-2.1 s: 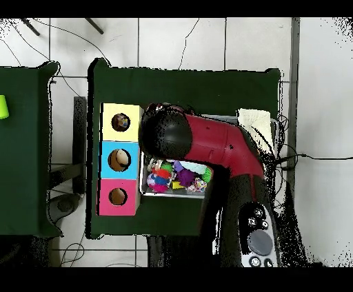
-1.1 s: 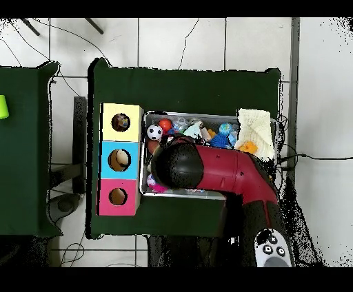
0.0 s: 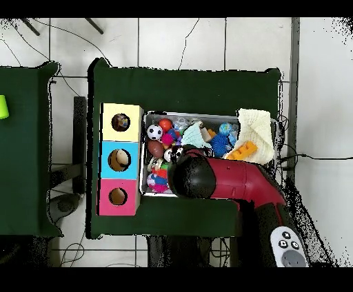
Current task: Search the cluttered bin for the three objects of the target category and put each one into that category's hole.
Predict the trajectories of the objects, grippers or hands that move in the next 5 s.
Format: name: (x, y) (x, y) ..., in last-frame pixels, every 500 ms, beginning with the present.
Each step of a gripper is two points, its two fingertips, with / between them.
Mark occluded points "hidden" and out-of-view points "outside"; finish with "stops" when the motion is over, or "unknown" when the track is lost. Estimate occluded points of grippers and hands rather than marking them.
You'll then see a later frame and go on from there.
gripper: (187, 147)/(199, 148) (192, 149)/(203, 150) (196, 151)/(208, 152) (194, 151)/(206, 151) (188, 149)/(199, 148) (184, 156)/(195, 155) (187, 165)/(198, 164) (193, 167)/(204, 166) (190, 168)/(201, 167) (181, 172)/(191, 170) (189, 173)/(199, 172)

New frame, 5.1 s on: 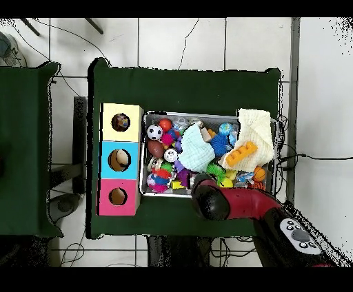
gripper: (194, 172)/(204, 172) (201, 172)/(211, 172) (195, 173)/(205, 172) (194, 179)/(203, 178) (194, 184)/(204, 183) (193, 189)/(202, 187) (192, 190)/(201, 188) (192, 188)/(201, 187) (196, 187)/(196, 187) (196, 187)/(196, 187) (199, 189)/(199, 189)

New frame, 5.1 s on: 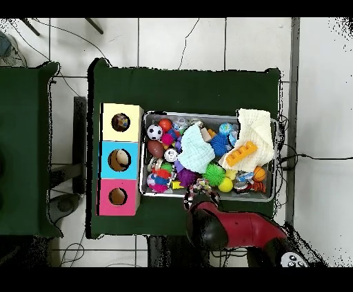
multicolored knobbly ball: (201, 186) (193, 181) (164, 179) (148, 177) (142, 178) (133, 180) (129, 179) (128, 178) (126, 171) (121, 154) (118, 142)
gripper: (199, 189)/(199, 189) (192, 184)/(192, 184) (161, 183)/(161, 183) (145, 181)/(145, 181) (140, 181)/(140, 181) (130, 183)/(130, 183) (128, 182)/(128, 182) (128, 181)/(128, 181) (125, 173)/(125, 173) (116, 154)/(116, 154) (114, 141)/(114, 141)

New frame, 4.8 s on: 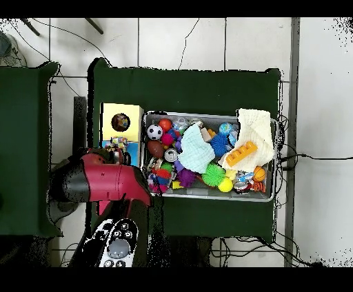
multicolored knobbly ball: (119, 145) (118, 137) (118, 128) (120, 121) (123, 119) (123, 121) hidden hidden hidden hidden hidden
gripper: (114, 146)/(114, 146) (114, 136)/(114, 136) (115, 128)/(115, 128) (117, 122)/(117, 122) (121, 119)/(121, 119) (123, 118)/(123, 118) (124, 116)/(124, 116) (121, 117)/(129, 117) (121, 117)/(129, 117) (126, 115)/(126, 115) (125, 114)/(125, 114)

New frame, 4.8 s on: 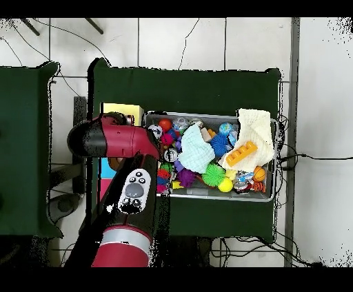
gripper: (126, 114)/(126, 114) (125, 115)/(125, 115) (125, 113)/(125, 113) (122, 107)/(128, 107) (117, 103)/(129, 104) (119, 100)/(131, 101) (148, 97)/(160, 100) (170, 105)/(182, 109) (175, 109)/(187, 112) (194, 110)/(207, 113) (221, 113)/(232, 117)

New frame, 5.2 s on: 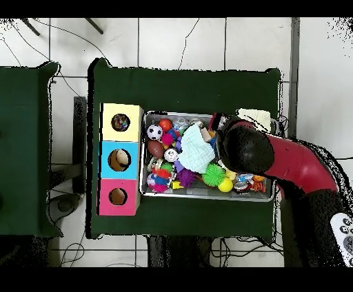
gripper: (222, 114)/(234, 117) (213, 115)/(226, 116) (208, 117)/(220, 118) (195, 121)/(207, 120) (180, 124)/(192, 122) (181, 125)/(192, 123) (184, 123)/(195, 121) (177, 124)/(188, 123) (174, 127)/(185, 125) (174, 131)/(184, 129) (177, 132)/(188, 131)

